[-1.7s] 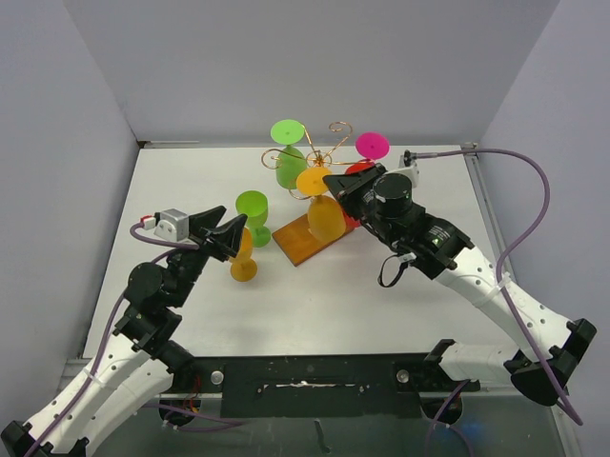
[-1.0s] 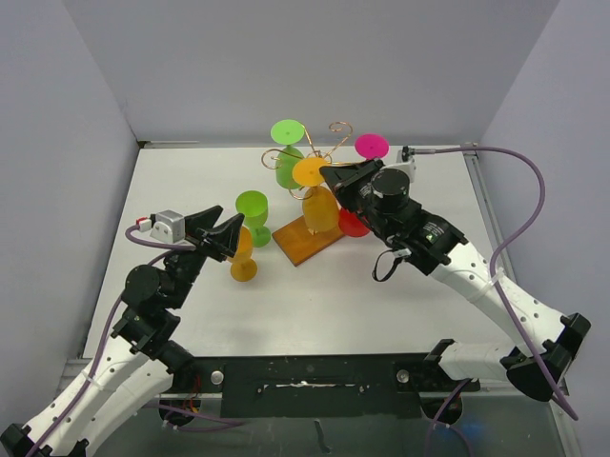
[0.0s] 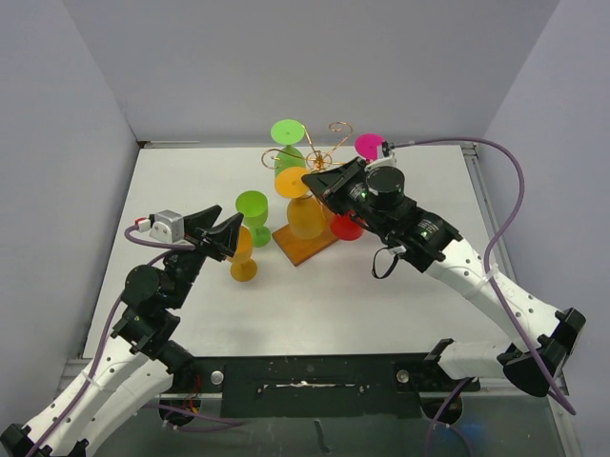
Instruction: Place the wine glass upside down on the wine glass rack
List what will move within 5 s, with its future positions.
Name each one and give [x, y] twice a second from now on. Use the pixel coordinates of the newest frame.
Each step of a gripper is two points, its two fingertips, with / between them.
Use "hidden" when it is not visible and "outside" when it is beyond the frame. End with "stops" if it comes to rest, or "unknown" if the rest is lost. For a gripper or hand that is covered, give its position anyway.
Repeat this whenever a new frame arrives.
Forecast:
orange wine glass: [301, 205] [306, 209] [311, 213] [313, 215] [310, 214] stops
orange wine glass: [238, 252] [238, 252] [238, 252] [238, 252] [238, 252] [238, 252] [237, 253] [237, 254] [212, 225] [187, 190] [186, 168]
robot's left gripper: [222, 205]/[239, 211] [222, 205]/[239, 211] [222, 205]/[238, 211] [221, 205]/[238, 211] [223, 206]/[240, 211] [214, 207]/[235, 203] [204, 241]/[220, 234] [217, 249]/[220, 248] [196, 243]/[196, 243] [154, 185]/[154, 185] [163, 167]/[163, 167]
robot's right gripper: [305, 178]/[305, 178] [314, 182]/[315, 182] [316, 185]/[317, 187] [315, 185]/[320, 192] [318, 185]/[329, 200] [335, 182]/[349, 192] [326, 180]/[343, 181] [312, 181]/[329, 180] [303, 182]/[320, 180] [272, 169]/[284, 172] [242, 143]/[249, 152]

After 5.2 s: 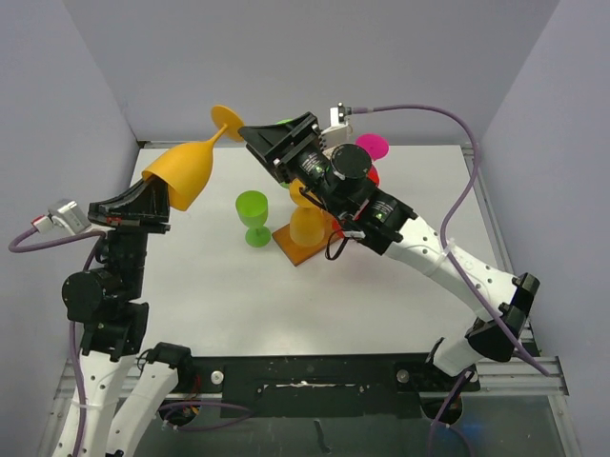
orange wine glass: [190, 166] [193, 162] [201, 163] [211, 176] [238, 184] [258, 196] [256, 203] [251, 206] [238, 204] [226, 198] [221, 194]
robot's left gripper: [163, 165]/[163, 165] [170, 162]/[170, 162] [178, 163]/[178, 163] [177, 175]/[183, 176] [180, 200]/[193, 201] [169, 188]/[183, 189] [203, 172]/[211, 173] [228, 180]/[230, 177] [230, 185]/[230, 185] [219, 182]/[219, 182] [216, 177]/[216, 177]
robot's right gripper: [242, 131]/[248, 142] [227, 130]/[233, 141] [223, 132]/[225, 136] [225, 140]/[225, 141] [251, 155]/[253, 154] [256, 171]/[257, 169] [248, 187]/[249, 185] [240, 191]/[241, 189] [234, 200]/[235, 198] [228, 224]/[239, 196] [273, 212]/[292, 182]

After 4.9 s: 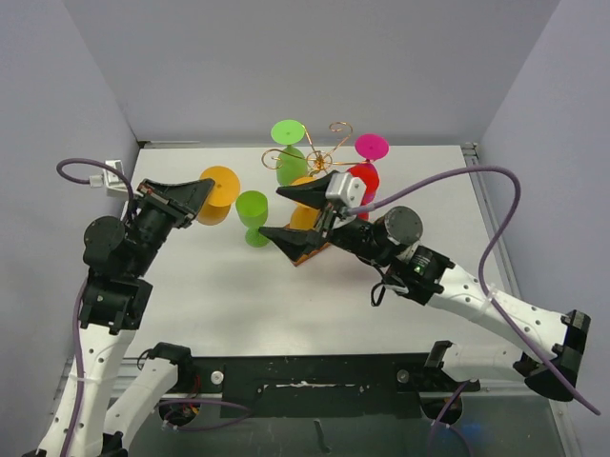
orange wine glass: [217, 194] [243, 194] [264, 188] [277, 181] [280, 174] [276, 171] [278, 172] [279, 171] [268, 169] [268, 180] [274, 187]
robot's left gripper: [212, 178]/[212, 178] [237, 173]/[237, 173] [260, 165]/[260, 165] [272, 151]/[272, 151] [275, 146]/[275, 146] [270, 143]/[270, 143] [273, 145]/[273, 145] [275, 145]/[275, 145] [264, 145]/[264, 145] [262, 158]/[262, 158] [267, 166]/[268, 164]
robot's right gripper: [261, 223]/[276, 191] [301, 191]/[327, 173] [323, 191]/[350, 176] [330, 194]/[356, 180] stops

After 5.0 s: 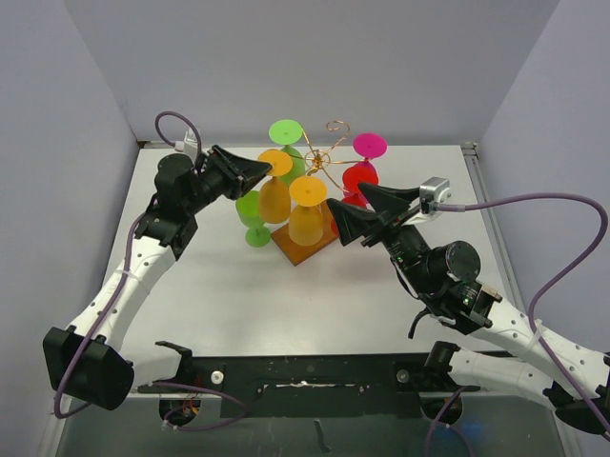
green wine glass: [254, 217] [254, 217] [254, 217] [254, 217] [254, 213] [231, 211] [194, 156] [215, 128] [229, 126] [242, 134] [246, 139]
robot's left gripper: [268, 168]/[269, 165] [254, 182]/[260, 173] [224, 193]/[235, 186] [229, 213]/[240, 208] [237, 203]/[238, 203] [213, 205]/[213, 205] [171, 162]/[171, 162] [179, 130]/[179, 130] [192, 130]/[192, 130] [205, 136]/[205, 136] [209, 143]/[209, 143]
robot's right gripper: [332, 196]/[358, 182] [332, 196]/[357, 183] [335, 199]/[361, 187] [341, 198]/[368, 188] [343, 198]/[371, 187] [346, 198]/[374, 188] [339, 193]/[367, 186] [331, 152]/[350, 150] [293, 130]/[302, 130] [274, 111]/[280, 116] [276, 109]/[277, 112]

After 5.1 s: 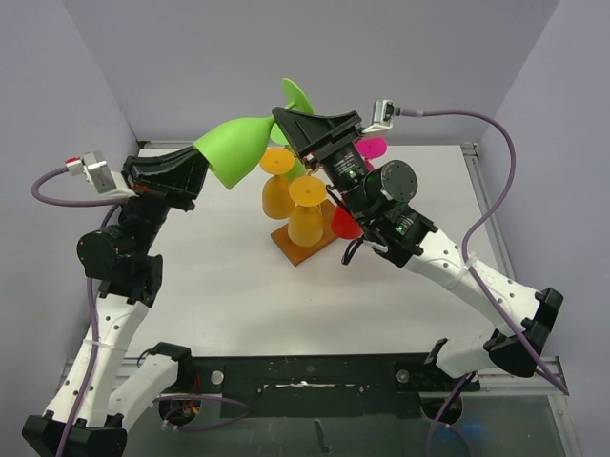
green wine glass: [247, 140] [253, 141] [294, 146] [306, 143] [306, 135] [304, 132] [303, 132] [306, 113] [310, 87] [320, 67] [319, 99]
robot's left gripper: [210, 143]/[210, 143] [214, 149]/[217, 153] [197, 156]/[211, 165] [216, 130]/[223, 135] [275, 119]/[276, 123] [291, 123]/[293, 124] [279, 122]/[280, 123] [282, 123]/[282, 123] [288, 74]/[288, 74] [312, 48]/[312, 48] [313, 73]/[313, 73]
robot's right gripper: [277, 108]/[278, 111] [283, 107]/[283, 108] [323, 118]/[323, 118] [318, 133]/[319, 132] [304, 131]/[306, 129] [297, 132]/[298, 130] [297, 131]/[299, 129] [293, 136]/[302, 125] [326, 148]/[360, 119] [364, 170]/[396, 149] [373, 182]/[401, 166]

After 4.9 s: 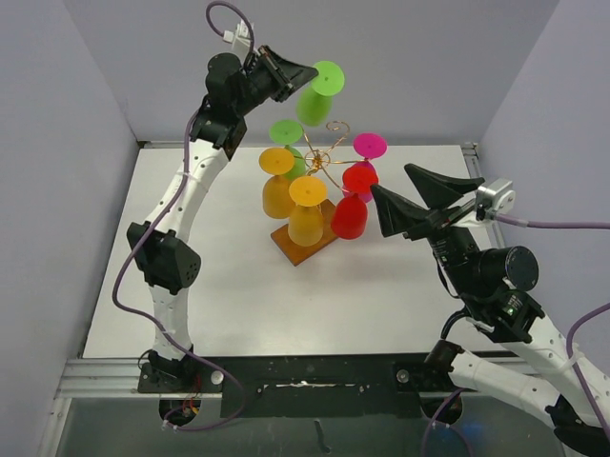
green wine glass: [320, 92] [315, 129] [317, 126] [319, 133] [324, 143] [327, 145] [329, 144] [331, 142] [329, 141] [325, 139] [323, 140]
robot's left gripper: [314, 69]/[314, 69] [314, 106]/[314, 106] [313, 99]/[313, 99] [320, 107]/[320, 107] [324, 118]/[324, 118] [332, 110]/[332, 110] [336, 116]/[336, 116] [337, 111]/[337, 111] [335, 110]/[335, 110] [331, 108]/[331, 108] [325, 106]/[325, 106]
robot's right gripper: [372, 180]/[401, 164] [373, 188]/[400, 174] [376, 190]/[403, 177] [382, 191]/[409, 179] [380, 194]/[407, 182] [389, 195]/[416, 184] stops

